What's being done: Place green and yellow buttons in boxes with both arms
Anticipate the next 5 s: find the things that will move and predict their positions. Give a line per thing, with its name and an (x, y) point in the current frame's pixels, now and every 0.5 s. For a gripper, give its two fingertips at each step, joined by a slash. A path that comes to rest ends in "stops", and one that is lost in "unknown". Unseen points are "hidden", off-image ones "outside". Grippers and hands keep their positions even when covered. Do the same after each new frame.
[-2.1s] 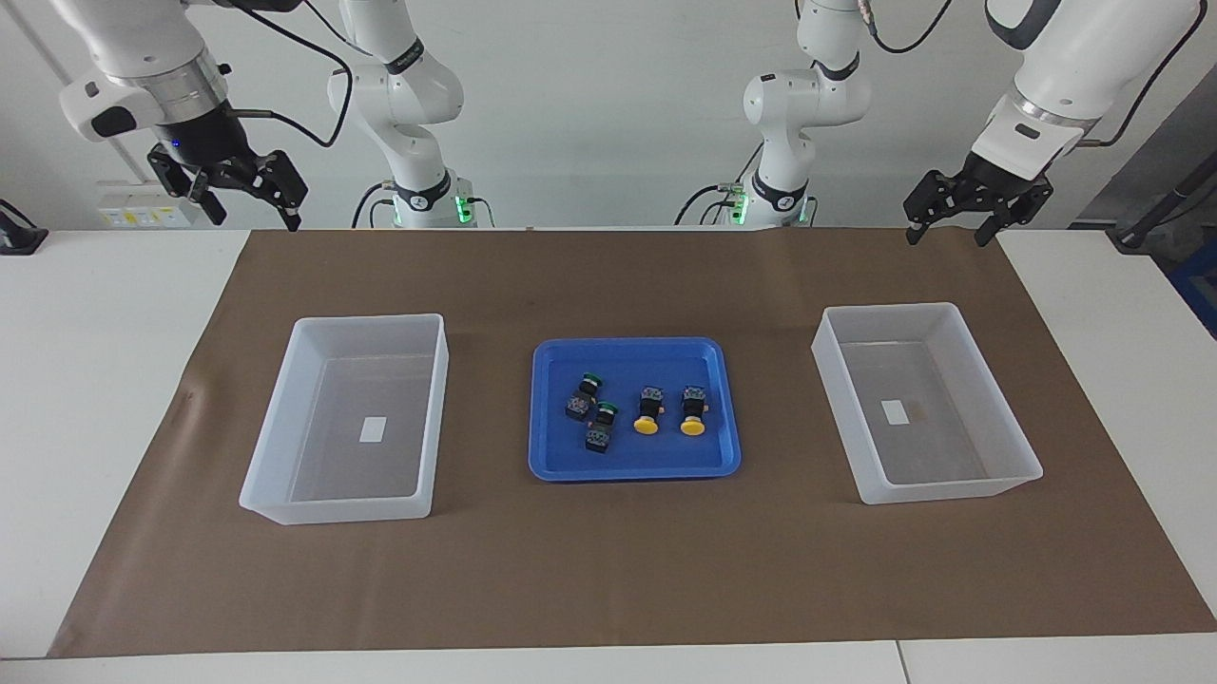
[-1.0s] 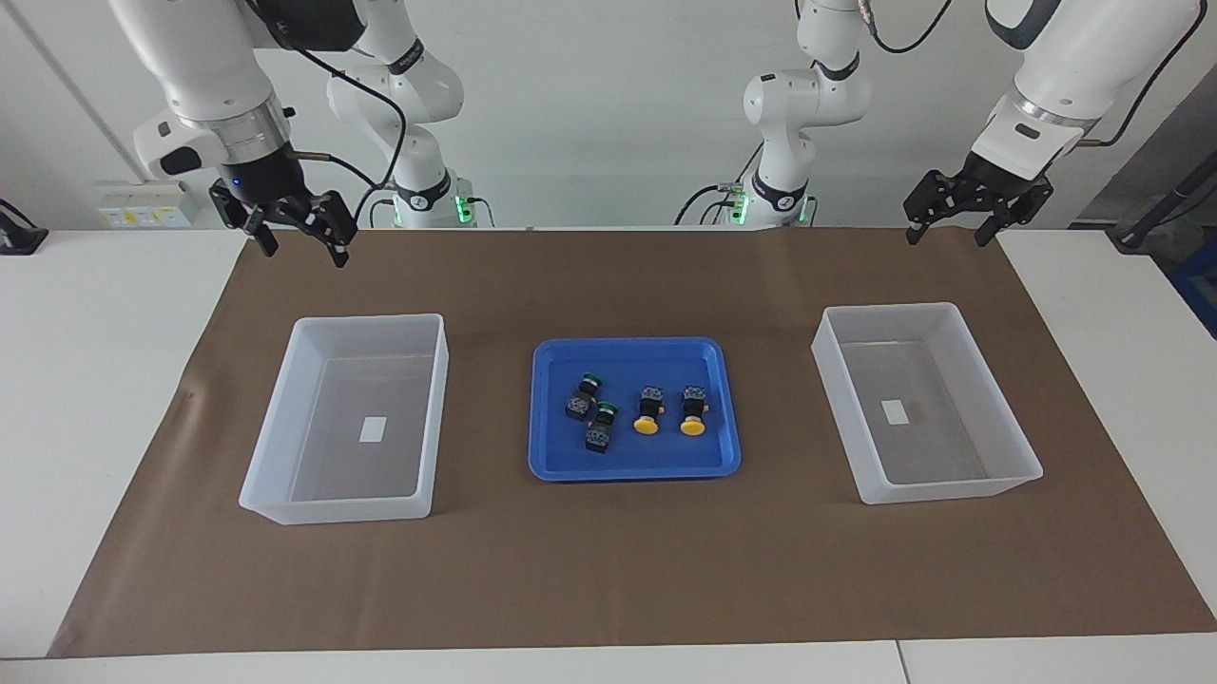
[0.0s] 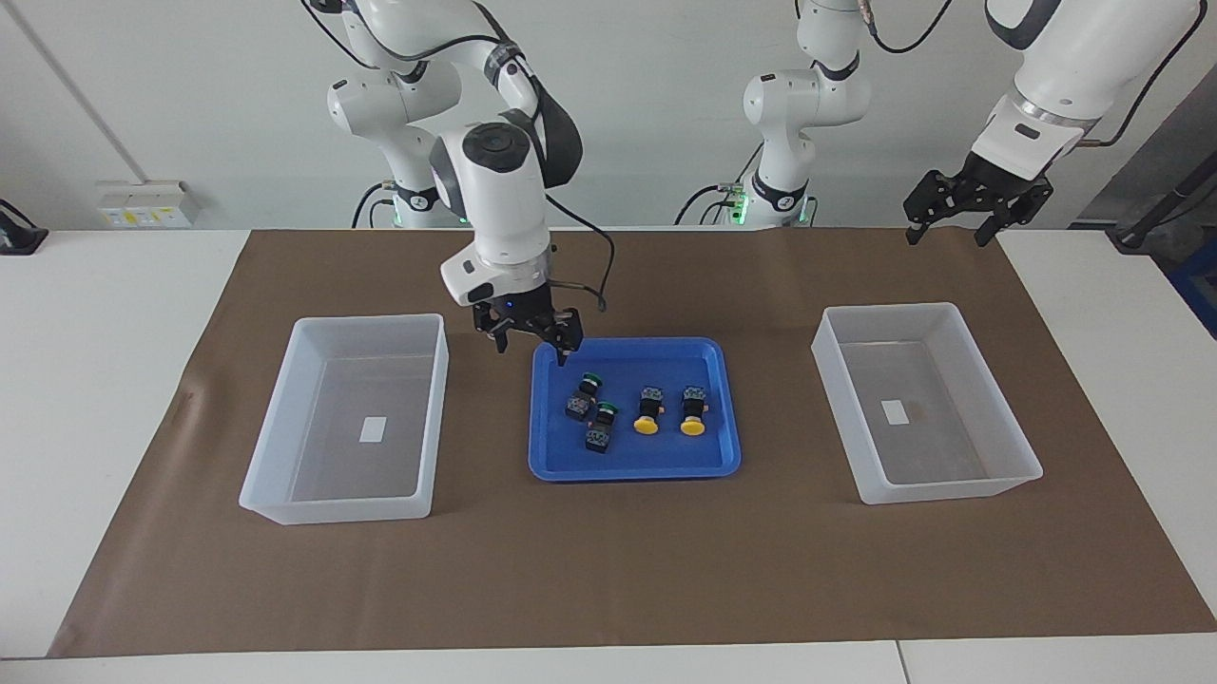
green push button: (582, 395) (582, 395) (582, 395) (582, 395) (579, 395) (574, 395) (533, 372) (388, 385) (348, 423) (354, 437) (359, 441)
robot's right gripper: (507, 351)/(561, 363) (549, 364)/(601, 374) (553, 377)/(598, 384) (556, 388)/(598, 395) (560, 394)/(596, 400) (566, 397)/(589, 401) (526, 366)/(552, 371) (376, 383)/(405, 385) (341, 425)/(368, 426) (336, 433)/(375, 434) (336, 410)/(397, 410)

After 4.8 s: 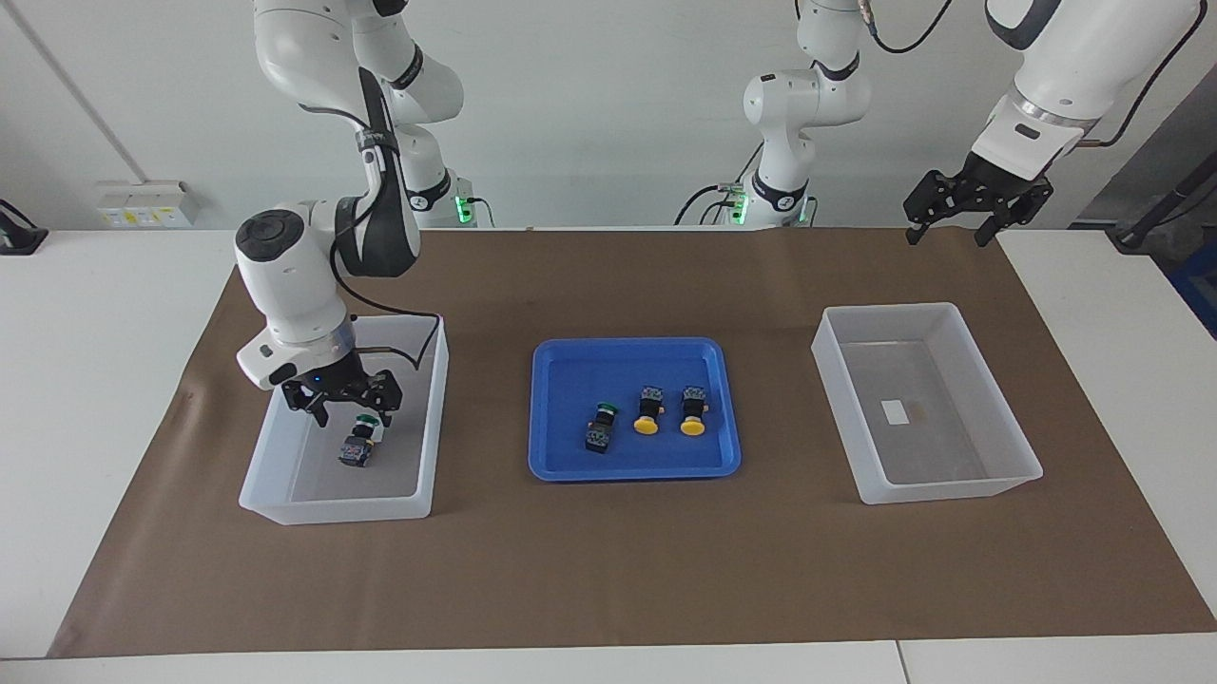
green push button: (601, 427) (601, 427) (601, 427) (601, 427) (597, 427) (546, 417) (428, 400) (377, 401) (386, 397) (395, 402) (397, 403)
yellow push button: (692, 410) (692, 410) (692, 410) (692, 410) (692, 410) (692, 410) (692, 410) (692, 410) (688, 410) (730, 397) (868, 417)
robot's left gripper: (915, 239)/(980, 240) (915, 239)/(979, 240) (915, 242)/(980, 244) (916, 245)/(982, 246) (862, 262)/(930, 270) (785, 323)/(848, 333) (709, 364)/(764, 373) (664, 393)/(713, 399) (675, 403)/(696, 405) (703, 389)/(725, 390) (845, 409)/(869, 406)
robot's right gripper: (326, 423)/(385, 423) (412, 393)/(473, 396) (525, 402)/(579, 410) (575, 416)/(627, 424) (579, 425)/(613, 430) (562, 422)/(584, 426) (414, 392)/(440, 395) (366, 394)/(391, 394) (373, 395)/(398, 394) (347, 392)/(404, 390) (303, 338)/(368, 339)

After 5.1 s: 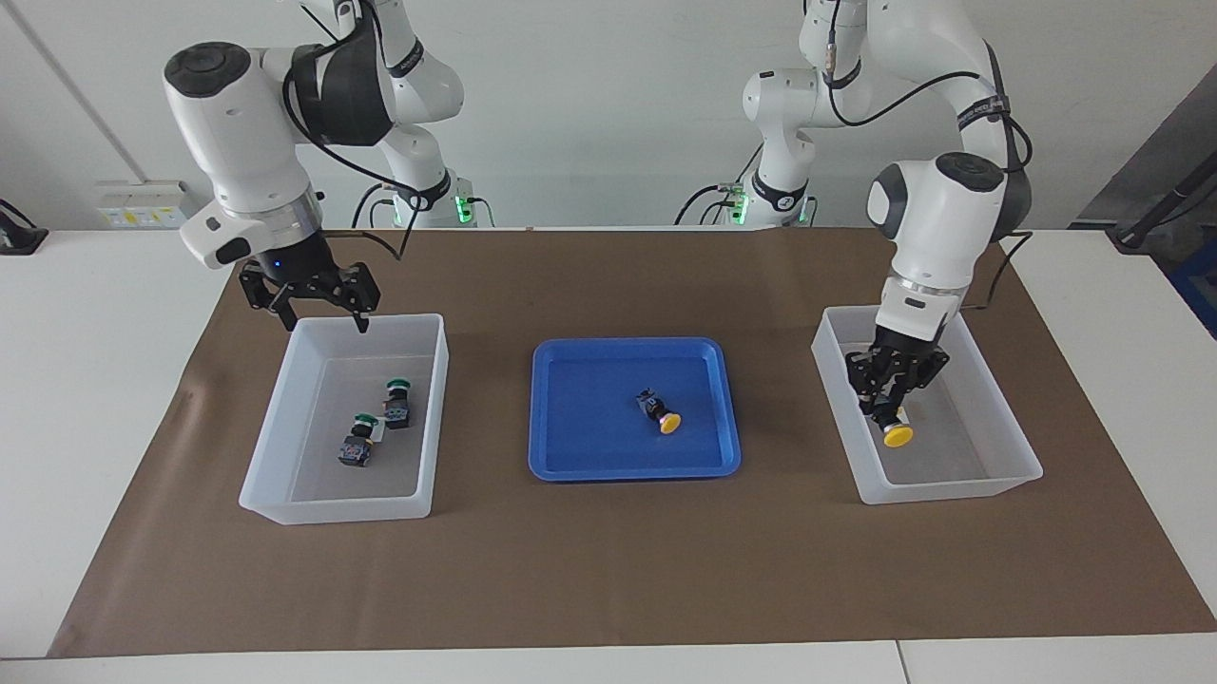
yellow push button: (892, 422) (944, 429) (939, 435) (931, 441) stops
yellow push button: (658, 412) (658, 412) (658, 412) (658, 412) (658, 412) (658, 412) (658, 412) (701, 411) (786, 409) (911, 429) (927, 441)
robot's left gripper: (865, 411)/(889, 408) (930, 416)/(952, 413) (911, 436)/(941, 432) (909, 424)/(965, 420) (761, 402)/(816, 397) (651, 395)/(699, 384) (624, 405)/(665, 396) (647, 411)/(662, 407) (754, 401)/(771, 397) (890, 423)/(910, 420) (910, 432)/(928, 429)
robot's right gripper: (296, 328)/(362, 330) (255, 260)/(326, 264) (257, 261)/(328, 264) (243, 252)/(313, 253) (243, 243)/(314, 243) stops

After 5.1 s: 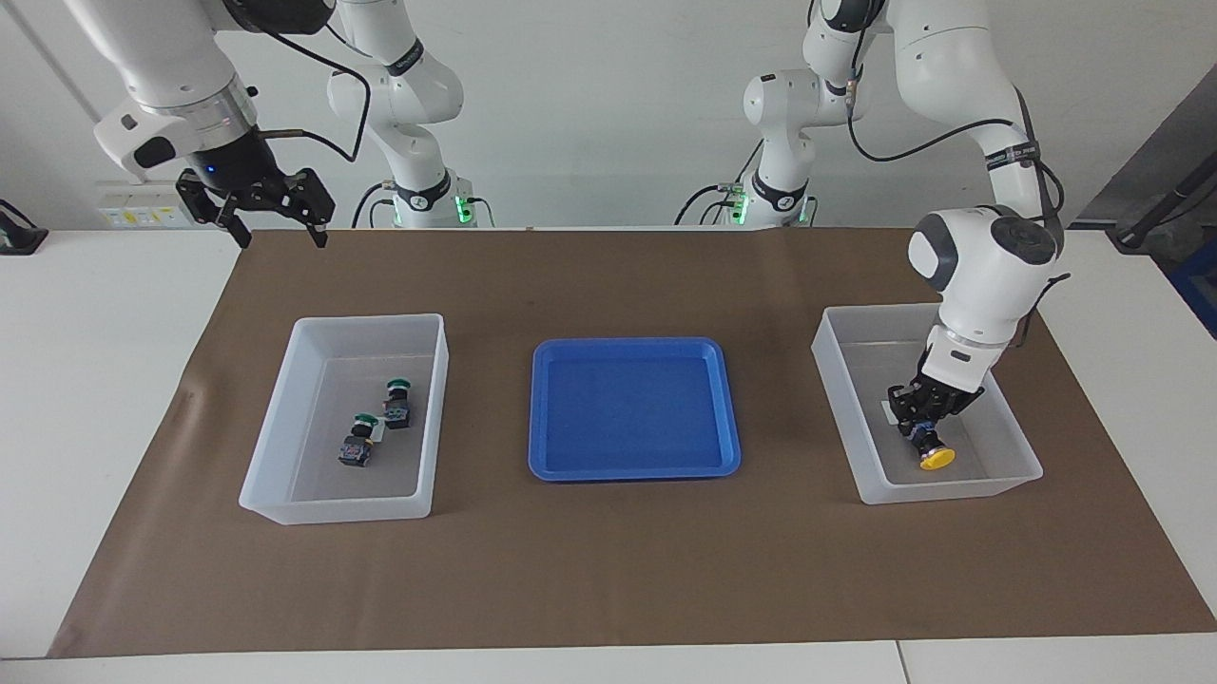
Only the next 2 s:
yellow push button: (928, 443) (905, 440) stops
robot's left gripper: (906, 433)/(924, 430) (884, 429)/(902, 427) (878, 427)/(925, 423) (896, 399)/(954, 396) (903, 314)/(969, 315)

